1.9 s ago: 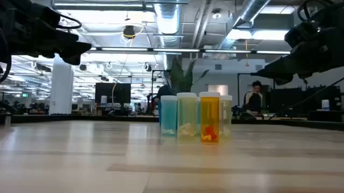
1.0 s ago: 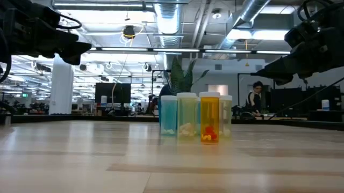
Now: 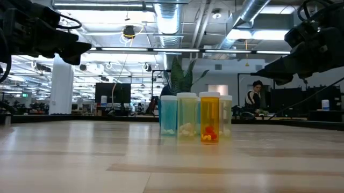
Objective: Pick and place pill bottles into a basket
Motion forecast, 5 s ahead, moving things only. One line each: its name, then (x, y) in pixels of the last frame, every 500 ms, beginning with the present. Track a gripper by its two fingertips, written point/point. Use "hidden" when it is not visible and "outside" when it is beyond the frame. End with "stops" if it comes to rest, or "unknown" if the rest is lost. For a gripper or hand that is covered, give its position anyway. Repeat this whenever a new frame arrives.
robot's right gripper: (264, 71)/(258, 75) (264, 71)/(258, 75) (263, 71)/(257, 75) (255, 56)/(255, 70) (252, 33)/(250, 47) (256, 43)/(248, 50) (243, 89)/(238, 93) (230, 87)/(224, 90) (224, 84)/(217, 87) (222, 85)/(214, 88) (221, 86)/(214, 88)

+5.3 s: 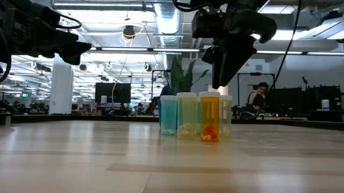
robot's right gripper: (221, 86)/(215, 89) (231, 90)/(224, 93) (229, 101)/(221, 103) (225, 100)/(216, 102) (222, 101)/(213, 102) (219, 108)/(211, 109) (219, 103)/(213, 104) (206, 65)/(203, 68) (196, 77)/(195, 78) (192, 101)/(190, 100) (192, 105)/(190, 104)

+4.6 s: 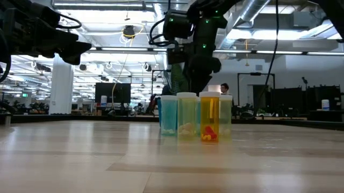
robot's right gripper: (191, 104)/(190, 103) (192, 105)/(190, 104) (193, 106)/(190, 105) (195, 110)/(191, 109) (196, 110)/(192, 109) (196, 111)/(192, 109) (198, 111)/(192, 109) (197, 106)/(191, 105) (197, 89)/(191, 89) (220, 48)/(216, 55) (234, 68)/(232, 76)

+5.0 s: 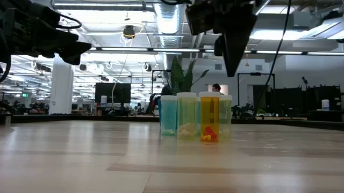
pale yellow pill bottle: (224, 116) (224, 116) (224, 116) (224, 116) (224, 116) (224, 116) (224, 116) (224, 116) (225, 116) (228, 113) (224, 71)
robot's right gripper: (234, 68)/(232, 76) (253, 66)/(248, 76) (244, 80)/(245, 87) (237, 83)/(239, 87) (242, 97)/(241, 100) (233, 99)/(231, 101) (222, 99)/(222, 101) (221, 100)/(221, 101) (222, 100)/(222, 101) (229, 98)/(229, 99) (226, 55)/(226, 59)

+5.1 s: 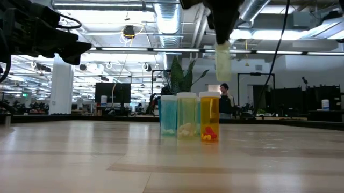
pale yellow pill bottle: (223, 62) (196, 54) hidden hidden hidden hidden hidden hidden hidden hidden hidden
robot's right gripper: (220, 45)/(220, 50) (195, 43)/(196, 46) (184, 73)/(185, 74) (176, 92)/(175, 92) (170, 98)/(169, 98) (173, 99)/(171, 99) (173, 99)/(171, 99) (179, 89)/(177, 88) (198, 59)/(197, 62) (221, 36)/(217, 45) (240, 51)/(239, 63)

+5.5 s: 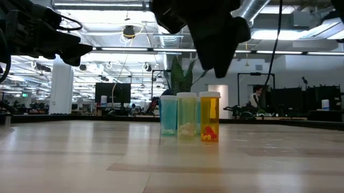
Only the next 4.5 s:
robot's right gripper: (209, 69)/(221, 77) (207, 84)/(217, 88) (208, 85)/(216, 88) (205, 85)/(215, 88) (208, 85)/(217, 88) (210, 85)/(218, 88) (205, 103)/(214, 102) (208, 112)/(216, 109) (207, 115)/(213, 113) (223, 110)/(229, 113)

